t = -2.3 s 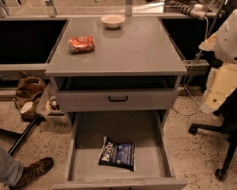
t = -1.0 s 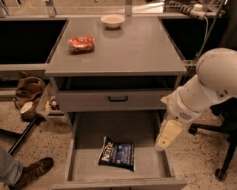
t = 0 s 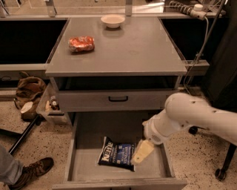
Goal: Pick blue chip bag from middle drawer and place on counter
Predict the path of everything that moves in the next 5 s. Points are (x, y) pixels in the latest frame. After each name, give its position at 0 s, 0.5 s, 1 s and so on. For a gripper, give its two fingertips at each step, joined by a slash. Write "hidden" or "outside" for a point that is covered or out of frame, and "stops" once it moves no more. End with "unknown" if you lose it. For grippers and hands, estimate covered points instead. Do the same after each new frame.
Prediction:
blue chip bag: (117, 154) (117, 154) (117, 154) (117, 154) (117, 154) (117, 154) (116, 155) (115, 156) (116, 155) (119, 148) (126, 136)
robot gripper: (134, 162)/(143, 124) (124, 168)/(135, 134) (122, 166)/(135, 132) (122, 160)/(137, 132) (119, 158)/(135, 133) (115, 156)/(132, 133) (112, 155)/(126, 136) (110, 155)/(120, 140) (110, 153)/(116, 144) (115, 145)/(119, 139) (124, 132)/(127, 128)

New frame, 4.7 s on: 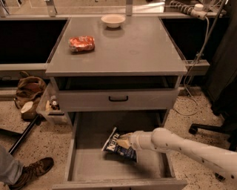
blue chip bag: (120, 145) (128, 132) (137, 121) (137, 115) (139, 95) (134, 60) (129, 27) (118, 28) (116, 39) (120, 48) (120, 48)
robot gripper: (117, 142)/(120, 137) (127, 129)/(130, 124) (136, 117)/(138, 112) (136, 111)/(139, 106) (139, 92)/(143, 87) (131, 55)/(135, 49) (124, 22)/(129, 16) (114, 20)/(118, 16) (112, 32)/(116, 28) (113, 42)/(117, 37) (112, 44)/(119, 36)

